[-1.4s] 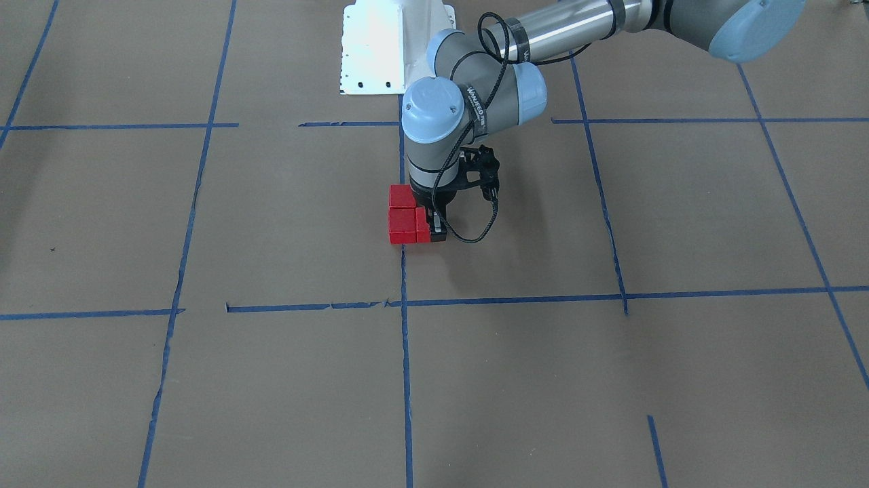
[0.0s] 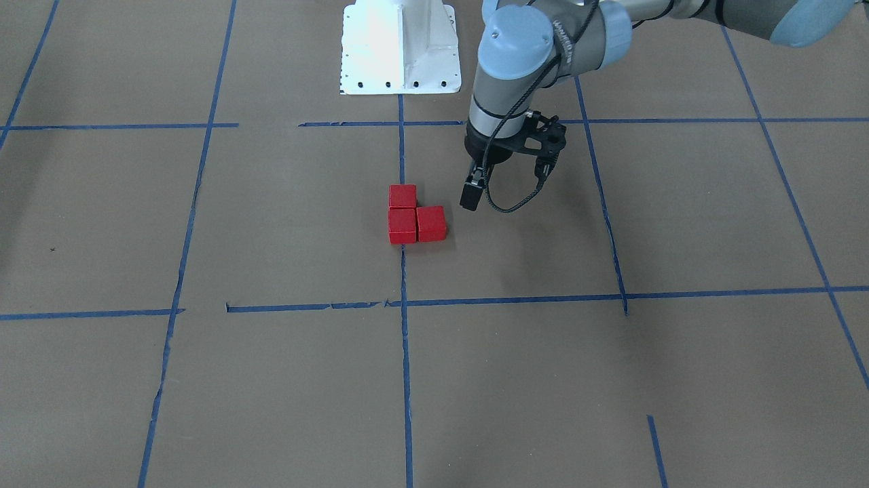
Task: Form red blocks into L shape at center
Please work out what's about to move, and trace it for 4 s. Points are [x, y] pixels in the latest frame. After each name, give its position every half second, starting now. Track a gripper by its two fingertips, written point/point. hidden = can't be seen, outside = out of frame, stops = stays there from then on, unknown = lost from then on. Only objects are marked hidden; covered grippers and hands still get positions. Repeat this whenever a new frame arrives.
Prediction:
robot's left gripper: [485, 171]/[470, 210] [574, 167]/[540, 194] [710, 169]/[663, 185] outside/[828, 175] outside outside stops

